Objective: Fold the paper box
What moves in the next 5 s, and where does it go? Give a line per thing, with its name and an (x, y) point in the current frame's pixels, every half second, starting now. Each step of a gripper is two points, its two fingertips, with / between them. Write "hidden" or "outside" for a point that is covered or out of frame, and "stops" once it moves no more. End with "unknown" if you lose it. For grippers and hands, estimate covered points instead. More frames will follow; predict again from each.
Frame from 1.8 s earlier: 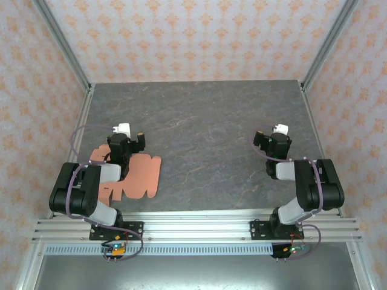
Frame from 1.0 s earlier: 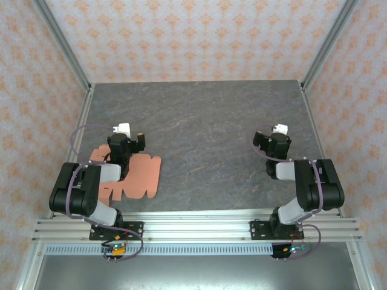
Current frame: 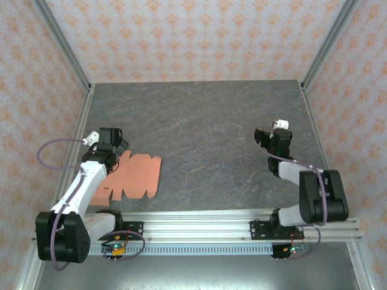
salmon paper box: (125, 174) (131, 174) (170, 163) (181, 160) (182, 160) (189, 156) (197, 151) (206, 146) stops
robot's left gripper: (102, 160)/(118, 143) (126, 176)/(139, 159) (170, 162)/(180, 144) (180, 160)/(188, 142) (181, 160)/(189, 142) (182, 158)/(189, 139) (154, 118)/(163, 99) (144, 133)/(156, 116) (155, 139)/(171, 129) (175, 134)/(183, 133) (180, 136)/(180, 136)
robot's right gripper: (261, 130)/(281, 134) (276, 103)/(293, 115) (243, 118)/(254, 131) (216, 151)/(227, 165) (208, 152)/(215, 163) (209, 155)/(210, 156) (223, 121)/(224, 120) (194, 148)/(204, 142) (219, 125)/(242, 127) (237, 132)/(256, 141) (229, 130)/(245, 138)

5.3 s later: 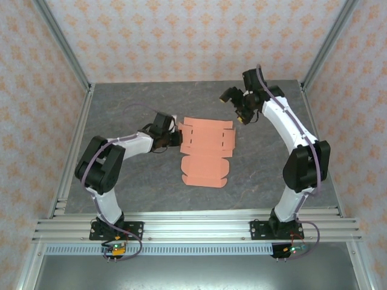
salmon paper box: (207, 151) (220, 148) (221, 145) (221, 147) (219, 149) (217, 149) (217, 151) (218, 152) (217, 145) stops
robot's left gripper: (181, 139)/(181, 139) (194, 137)/(194, 137) (194, 136)/(194, 136) (193, 138)/(193, 138) (184, 135)/(193, 137) (178, 146)/(188, 149) (185, 145)/(194, 147) (186, 143)/(196, 145) (172, 142)/(182, 142) (164, 141)/(175, 142) (184, 134)/(193, 137)
robot's right gripper: (223, 102)/(237, 117) (213, 112)/(218, 133) (220, 111)/(223, 130) (222, 116)/(222, 125) (224, 122)/(224, 123) (222, 121)/(222, 122) (218, 121)/(218, 123) (218, 127)/(218, 127) (216, 117)/(216, 117) (212, 117)/(213, 117) (212, 119)/(212, 119)

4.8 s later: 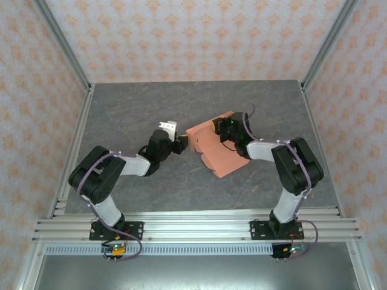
salmon paper box: (219, 143) (218, 142) (217, 143) (215, 145) (214, 148) (211, 150) (202, 151) (200, 156) (198, 158) (195, 158) (194, 157)
robot's left gripper: (176, 134)/(186, 136) (188, 136)/(196, 139) (190, 134)/(199, 137) (187, 134)/(198, 137) (192, 137)/(196, 139) (191, 136)/(194, 137) (180, 134)/(183, 135) (183, 138)/(185, 139) (178, 140)/(184, 143) (179, 139)/(181, 140) (184, 135)/(185, 136)
robot's right gripper: (213, 121)/(213, 122) (210, 121)/(210, 121) (211, 122)/(211, 122) (209, 124)/(209, 124) (207, 126)/(207, 129) (213, 125)/(214, 135) (227, 108)/(241, 118) (207, 128)/(221, 128) (203, 135)/(213, 135) (201, 139)/(210, 140) (201, 138)/(210, 140)

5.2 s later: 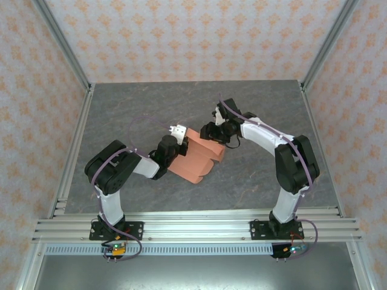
salmon paper box: (195, 156) (197, 156) (197, 156) (189, 155) (187, 155) (186, 155) (191, 151) (196, 147) (199, 150) (201, 156) (202, 157)
robot's left gripper: (185, 134)/(185, 135) (187, 135)/(189, 135) (188, 136)/(188, 136) (174, 136)/(175, 136) (175, 138)/(175, 138) (176, 138)/(177, 139) (174, 137)/(175, 137) (178, 140)/(182, 140) (166, 133)/(183, 133) (171, 143)/(185, 141) (183, 142)/(192, 141)
robot's right gripper: (201, 138)/(210, 140) (200, 138)/(209, 140) (206, 138)/(217, 140) (231, 140)/(245, 138) (213, 144)/(221, 136) (204, 145)/(209, 138) (199, 141)/(205, 135) (204, 125)/(207, 123) (211, 129)/(212, 129) (200, 137)/(202, 135) (199, 138)/(203, 135)

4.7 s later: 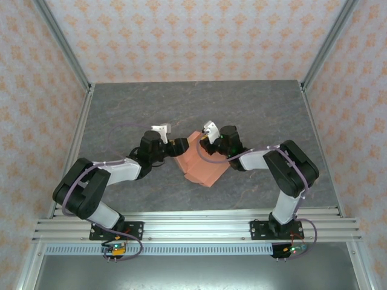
salmon paper box: (202, 158) (202, 156) (201, 154) (202, 157) (203, 160) (203, 160) (203, 160) (204, 157) (202, 152) stops
robot's left gripper: (177, 143)/(188, 141) (185, 141)/(194, 140) (184, 139)/(193, 138) (180, 140)/(190, 139) (179, 142)/(189, 140) (170, 140)/(182, 137) (168, 148)/(179, 145) (169, 151)/(178, 149) (167, 153)/(178, 150) (173, 156)/(183, 154) (175, 154)/(183, 153)
robot's right gripper: (200, 138)/(202, 136) (202, 135)/(205, 132) (203, 132)/(210, 128) (204, 135)/(213, 129) (208, 142)/(218, 134) (190, 165)/(199, 154) (179, 162)/(187, 152) (178, 161)/(181, 157) stops

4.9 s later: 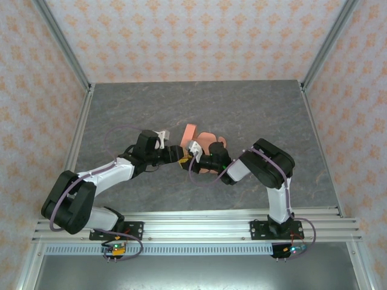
salmon paper box: (202, 150) (201, 149) (200, 148) (199, 149) (197, 148) (197, 148) (195, 141) (194, 133) (193, 125) (190, 110) (191, 103)
robot's left gripper: (175, 155)/(183, 153) (174, 154)/(183, 152) (174, 154)/(183, 151) (173, 153)/(181, 150) (158, 148)/(176, 145) (166, 143)/(186, 149) (167, 152)/(185, 158) (173, 154)/(181, 156) (171, 139)/(179, 138) (176, 132)/(182, 127) (185, 131)/(188, 125)
robot's right gripper: (178, 161)/(180, 155) (177, 158)/(178, 157) (179, 163)/(181, 159) (180, 160)/(180, 160) (175, 165)/(178, 158) (189, 167)/(194, 159) (193, 158)/(202, 147) (196, 150)/(207, 140) (224, 119)/(242, 126) (211, 130)/(221, 140) (201, 124)/(206, 136)

